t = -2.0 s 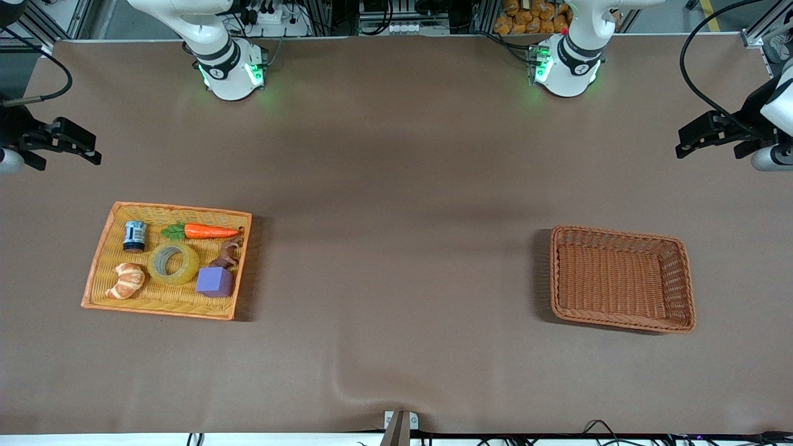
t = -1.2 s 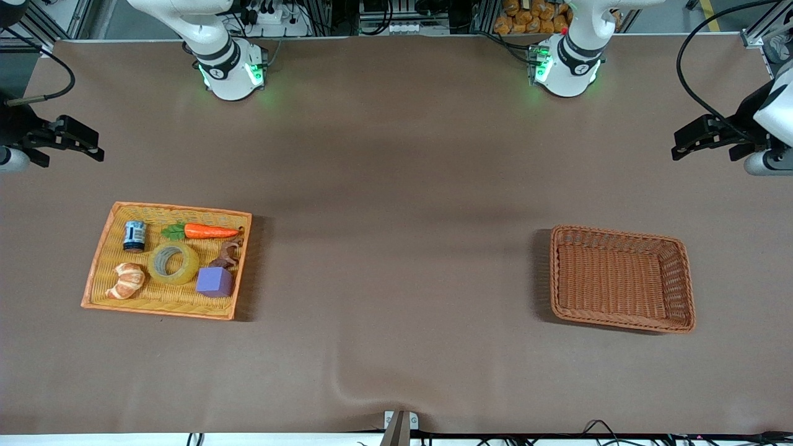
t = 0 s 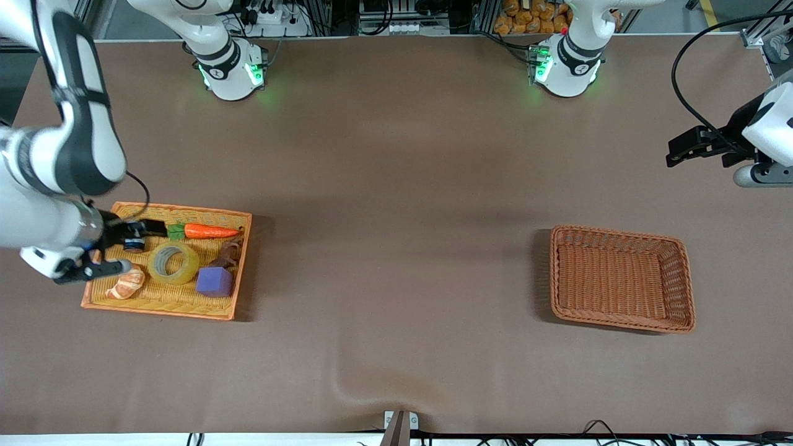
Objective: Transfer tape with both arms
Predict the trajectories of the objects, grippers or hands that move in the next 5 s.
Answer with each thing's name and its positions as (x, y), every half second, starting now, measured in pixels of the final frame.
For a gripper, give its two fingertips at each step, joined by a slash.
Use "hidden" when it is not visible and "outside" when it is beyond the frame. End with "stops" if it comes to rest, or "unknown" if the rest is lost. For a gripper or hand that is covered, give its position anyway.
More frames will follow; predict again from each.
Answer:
yellow tape roll: (174, 263) (174, 263) (174, 263) (176, 255) (164, 261) (214, 265) (324, 254) (404, 242) (411, 243) stops
robot's left gripper: (671, 162)/(722, 162) (675, 155)/(726, 154) (683, 151)/(736, 149) (685, 149)/(738, 147) (681, 149)/(734, 148) (673, 152)/(725, 151) (633, 176)/(682, 176) (564, 220)/(607, 221) (494, 242)/(531, 235) (440, 245)/(472, 235) (423, 240)/(454, 231)
robot's right gripper: (124, 239)/(163, 231) (132, 267)/(165, 258) (142, 265)/(173, 255) (154, 256)/(165, 252) (134, 272)/(141, 269) (189, 278)/(197, 273) (299, 261)/(307, 258) (385, 239)/(393, 240) (375, 245)/(397, 248) (259, 268)/(296, 263) (158, 257)/(196, 251)

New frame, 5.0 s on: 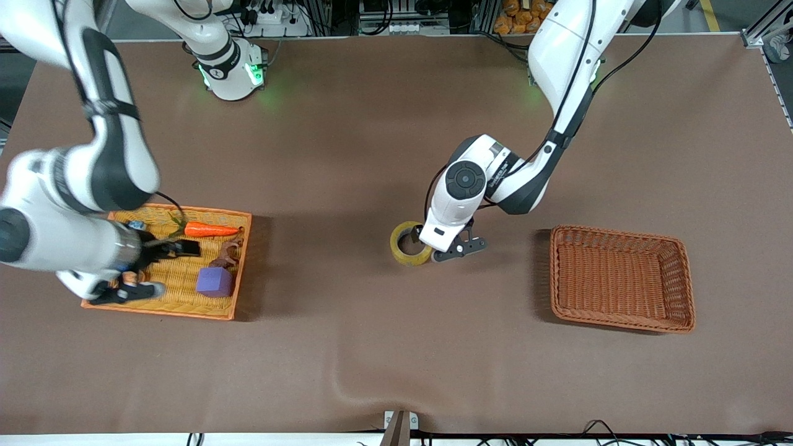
yellow tape roll: (411, 243) (413, 243) (452, 259) (556, 265) (583, 265) (586, 263) stops
robot's left gripper: (423, 240)/(453, 231) (422, 239)/(439, 234) (458, 254)/(466, 251) (582, 264)/(590, 261) (618, 262)/(627, 260) (622, 267)/(641, 262) (671, 247)/(716, 244) (723, 184)/(779, 180) (706, 159)/(761, 158) (706, 148)/(759, 147) (696, 151)/(750, 151)
robot's right gripper: (156, 256)/(195, 251) (73, 210)/(120, 204) (42, 176)/(94, 175) (42, 171)/(92, 173) (2, 157)/(55, 160) stops

